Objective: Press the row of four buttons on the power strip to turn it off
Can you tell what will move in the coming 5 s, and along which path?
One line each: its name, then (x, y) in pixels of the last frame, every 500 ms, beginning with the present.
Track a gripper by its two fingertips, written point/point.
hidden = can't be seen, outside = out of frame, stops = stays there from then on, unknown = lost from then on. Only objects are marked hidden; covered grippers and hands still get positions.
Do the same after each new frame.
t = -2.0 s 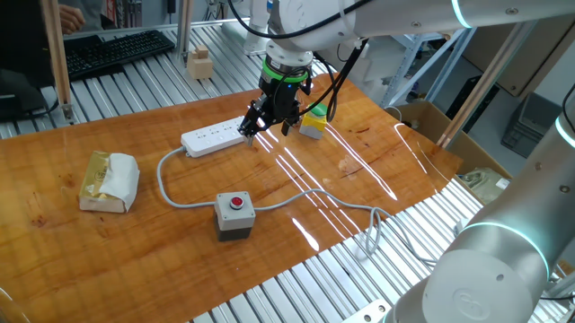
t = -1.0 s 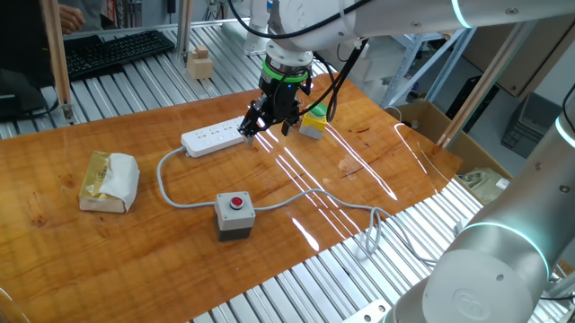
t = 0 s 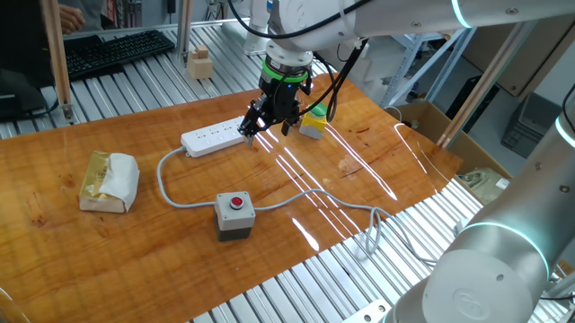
gripper: (247, 145)/(282, 135) (247, 145)/(282, 135) (251, 145)/(276, 143) (260, 146)/(263, 147) (255, 149)/(255, 149) (242, 148)/(242, 148) (227, 141)/(227, 141) (217, 135)/(217, 135) (212, 132)/(212, 132) stops

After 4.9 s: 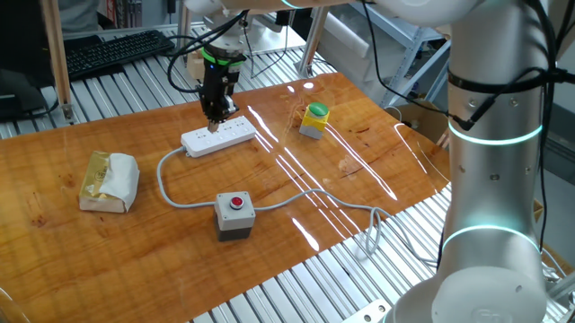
gripper: (212, 131)/(212, 131) (212, 131)/(212, 131) (211, 131)/(211, 131) (211, 131)/(211, 131) (204, 129)/(209, 133) (200, 126)/(208, 136) (194, 121)/(208, 139) (189, 123)/(200, 137) (186, 120)/(197, 134) (187, 118)/(200, 136) (186, 117)/(203, 135)

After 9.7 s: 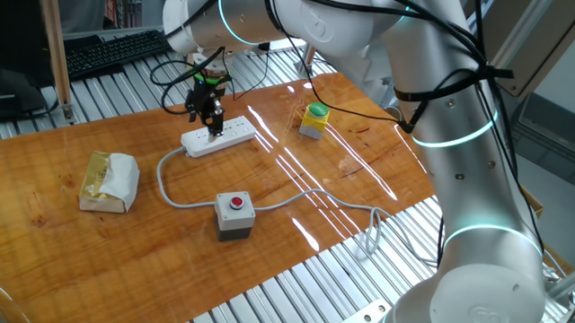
gripper: (193, 122)/(209, 140) (194, 117)/(215, 139) (197, 115)/(218, 137) (201, 119)/(218, 135) (201, 119)/(218, 135) (201, 118)/(218, 135) (201, 119)/(218, 135) (201, 120)/(217, 137) (201, 121)/(218, 138) (204, 115)/(224, 134) (209, 113)/(230, 133)

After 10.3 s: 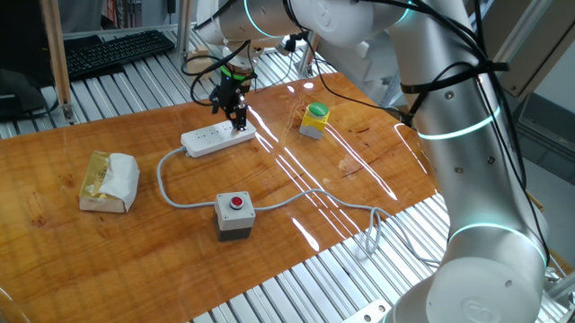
gripper: (214, 113)/(233, 135) (212, 114)/(231, 136) (214, 113)/(233, 134) (217, 110)/(237, 131) (221, 107)/(241, 127) stops

